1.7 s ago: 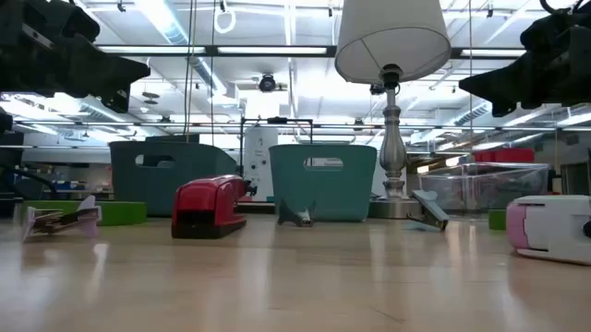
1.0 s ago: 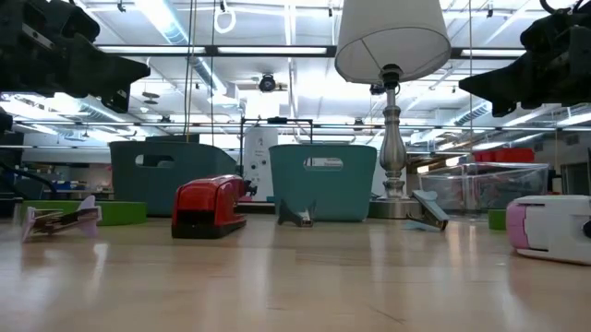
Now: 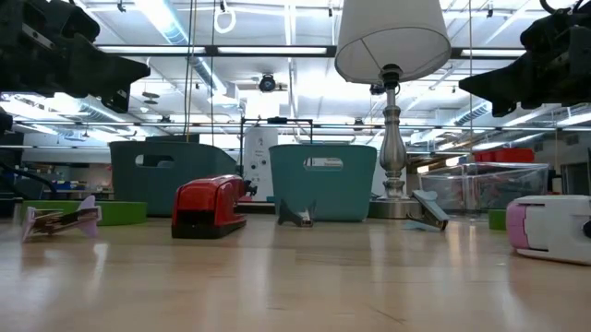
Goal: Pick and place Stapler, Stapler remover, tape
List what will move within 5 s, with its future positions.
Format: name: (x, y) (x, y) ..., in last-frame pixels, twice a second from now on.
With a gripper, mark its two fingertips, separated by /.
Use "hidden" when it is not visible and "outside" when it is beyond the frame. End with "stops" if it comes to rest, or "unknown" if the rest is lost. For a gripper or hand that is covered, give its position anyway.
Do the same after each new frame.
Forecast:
robot's right gripper: (460, 85)/(460, 86) (460, 85)/(460, 86) (460, 85)/(460, 86) (460, 85)/(460, 86) (460, 85)/(460, 86) (460, 85)/(460, 86) (463, 50)/(463, 51) outside outside outside outside

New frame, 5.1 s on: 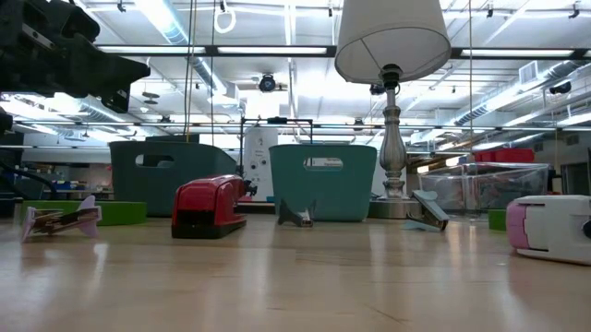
robot's right gripper: outside outside outside outside outside (497, 4)/(496, 5) (529, 81)/(528, 82) (539, 139)/(538, 139) (533, 146)/(525, 152) (526, 152)/(523, 162) (513, 178)/(516, 182)

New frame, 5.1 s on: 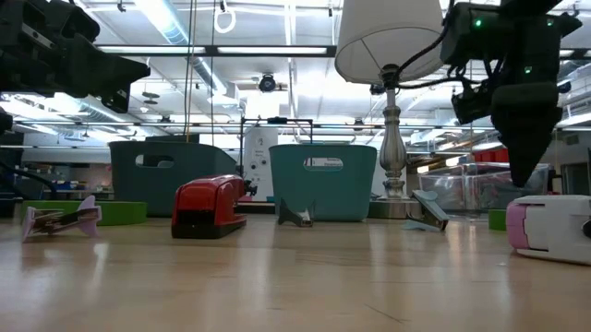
green tape roll: (527, 220) (527, 220) (527, 220) (524, 220) (511, 214) (490, 180) (470, 147) (456, 122) (449, 108) (449, 102) (451, 100)
robot's right gripper: (515, 184)/(518, 188) (514, 209)/(521, 208) (506, 227)/(518, 224) (506, 232)/(518, 229) (510, 231)/(516, 230) (508, 223)/(514, 223) (446, 138)/(453, 145) (426, 94)/(432, 103) (424, 89)/(429, 98) (429, 80)/(434, 88) (429, 80)/(434, 87)

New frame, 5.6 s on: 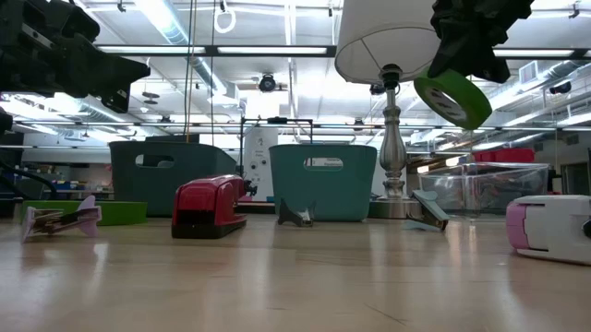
green tape roll: (452, 98) (452, 98) (452, 98) (408, 77) (365, 81) (342, 108) (340, 115) stops
robot's right gripper: (428, 80)/(434, 88) (428, 80)/(433, 88) (427, 79)/(432, 87) (386, 52)/(390, 61) (343, 56)/(347, 65) (319, 86)/(325, 93) (318, 93)/(323, 99) stops

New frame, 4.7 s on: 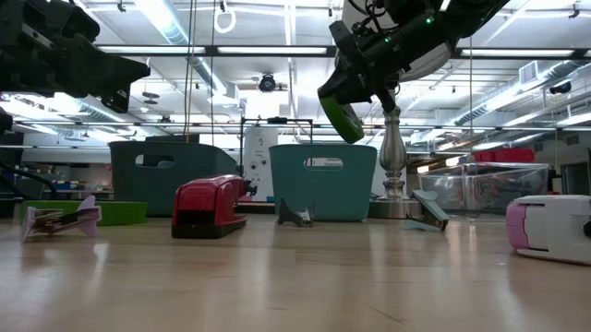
green tape roll: (342, 117) (342, 117) (340, 118) (339, 120) (348, 133) (339, 127) (334, 121) (325, 113) (319, 107) hidden hidden
robot's right gripper: (319, 95)/(324, 101) (319, 95)/(324, 101) (317, 93)/(326, 103) (313, 88)/(328, 106) (326, 113)/(343, 127) (318, 100)/(331, 117) (317, 98)/(330, 116) (309, 77)/(320, 97) (318, 97)/(330, 108) (317, 88)/(328, 102) (397, 90)/(397, 103)

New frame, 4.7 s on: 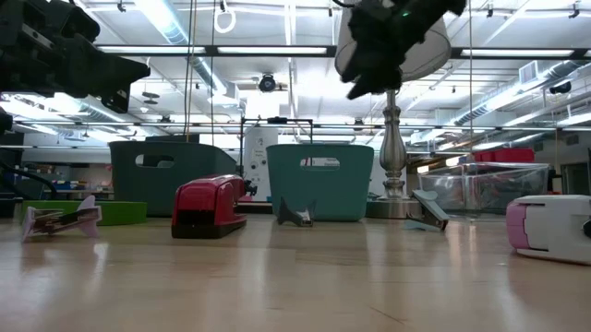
light blue staple remover: (428, 211) (428, 211) (428, 211) (428, 211) (428, 211) (428, 211) (428, 211) (424, 209) (416, 204) (394, 166) (384, 116)
robot's right gripper: (345, 84)/(352, 98) (417, 102)/(415, 114) (433, 151)/(434, 163) (439, 175)/(444, 193) (430, 180)/(437, 201) (423, 191)/(430, 212) (426, 196)/(429, 206) (427, 198)/(428, 203) (423, 195)/(423, 195) (394, 151)/(394, 151) (384, 96)/(384, 96)

